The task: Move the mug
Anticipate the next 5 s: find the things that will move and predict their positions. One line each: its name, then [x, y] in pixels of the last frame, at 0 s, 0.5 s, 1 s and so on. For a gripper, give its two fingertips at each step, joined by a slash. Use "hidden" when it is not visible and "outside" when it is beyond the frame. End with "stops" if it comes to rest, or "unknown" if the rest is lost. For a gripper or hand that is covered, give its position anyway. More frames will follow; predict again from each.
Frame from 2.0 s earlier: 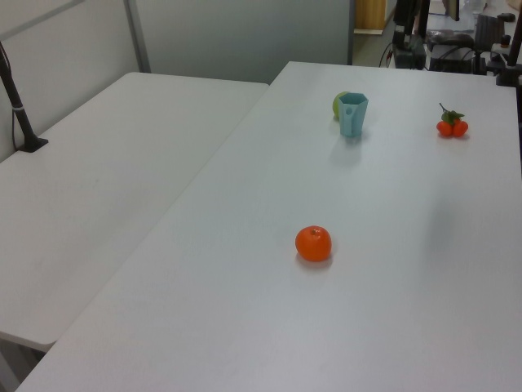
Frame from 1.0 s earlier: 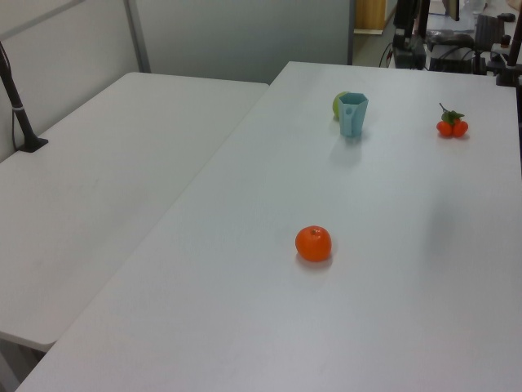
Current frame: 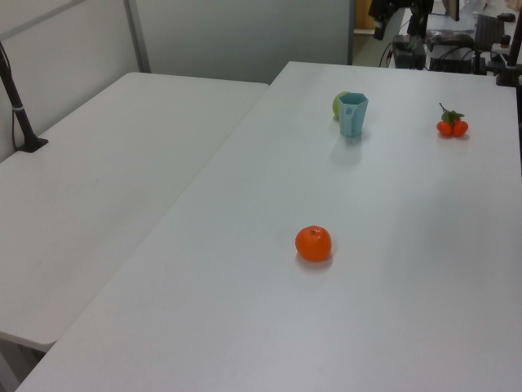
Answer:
gripper: [409, 34]/[378, 39] [390, 43]/[358, 43] [377, 66]/[352, 66] [372, 91]/[347, 89] [365, 104]/[342, 100] [365, 113]/[342, 110] [363, 122]/[341, 119] [365, 124]/[342, 122] [364, 123]/[347, 122] [364, 125]/[350, 124] [365, 127]/[350, 127]

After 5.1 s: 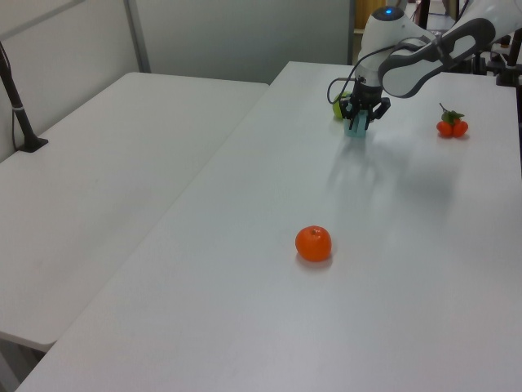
teal hexagonal mug: [356, 115] [356, 114] [356, 112] [356, 112] [355, 111] [351, 99] [350, 86] [364, 91] [389, 120] [411, 144] [412, 159]
gripper: [365, 127]/[351, 127] [365, 129]/[353, 129] [362, 129]/[355, 129] [362, 129]/[355, 129] [362, 128]/[354, 128] [359, 116]/[352, 116] [363, 102]/[356, 104] [384, 92]/[377, 95] [417, 128]/[414, 132] [443, 147]/[443, 152] [438, 162]/[439, 167]

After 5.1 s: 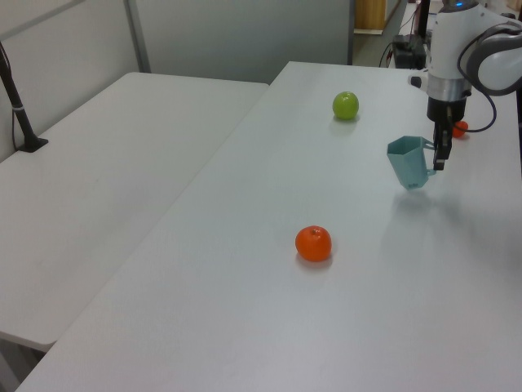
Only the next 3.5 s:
teal hexagonal mug: [412, 162] [414, 168] [418, 171] stops
gripper: [437, 163]/[437, 169] [440, 171]/[441, 176] [443, 170]/[444, 178] [450, 160]/[452, 178] [445, 107]/[440, 123] [454, 44]/[441, 56] [434, 32]/[420, 42] [406, 37]/[394, 47]

